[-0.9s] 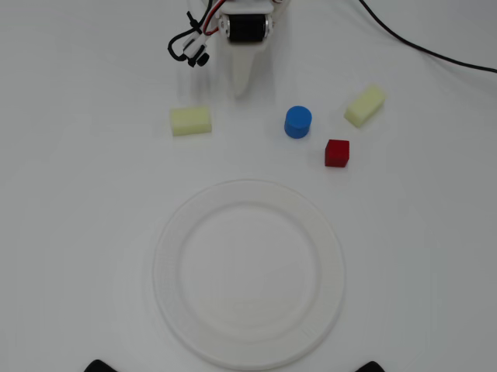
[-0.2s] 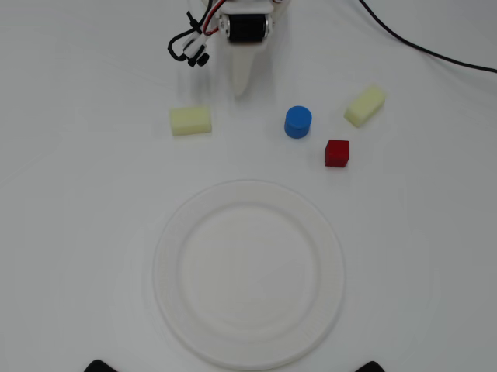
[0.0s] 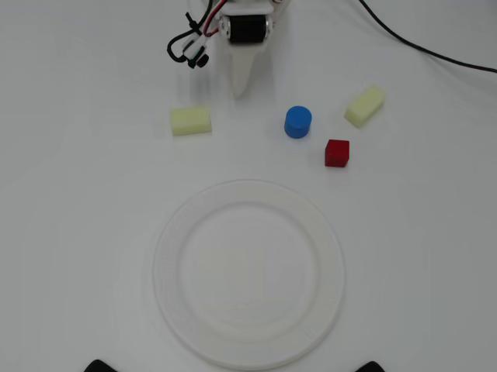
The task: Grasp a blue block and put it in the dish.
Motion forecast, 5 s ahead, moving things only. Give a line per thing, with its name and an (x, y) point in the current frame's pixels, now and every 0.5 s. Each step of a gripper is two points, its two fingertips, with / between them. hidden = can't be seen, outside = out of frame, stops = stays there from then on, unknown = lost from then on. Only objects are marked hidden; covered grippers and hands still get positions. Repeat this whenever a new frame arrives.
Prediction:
blue cylindrical block: (297, 122) (297, 122) (297, 122) (297, 122) (297, 122) (295, 121) (180, 143) (124, 147) (113, 143) stops
gripper: (238, 80)/(238, 80) (256, 64)/(256, 64) (292, 76)/(313, 112) (299, 91)/(320, 130) (296, 103)/(315, 139) (296, 109)/(306, 127) (293, 107)/(293, 107) (194, 132)/(199, 175) (108, 116)/(93, 177) (109, 129)/(102, 178) (107, 134)/(104, 160)

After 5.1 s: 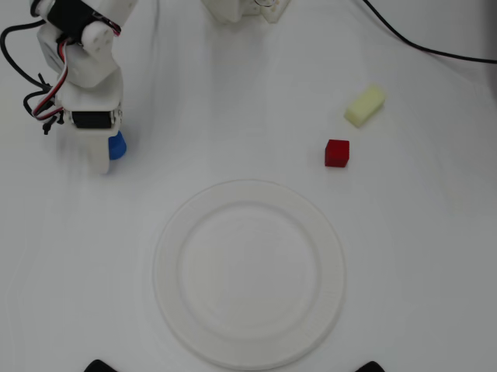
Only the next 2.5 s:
blue cylindrical block: (113, 143) (112, 139) (171, 164) (222, 188) (244, 205) (247, 210)
white round dish: (248, 274) (248, 274) (248, 274) (248, 272) (240, 272) (236, 274)
gripper: (111, 130)/(108, 164) (117, 129)/(116, 138) (140, 157)/(140, 165) (228, 189)/(232, 197) (239, 196)/(254, 222) (215, 144)/(238, 186)

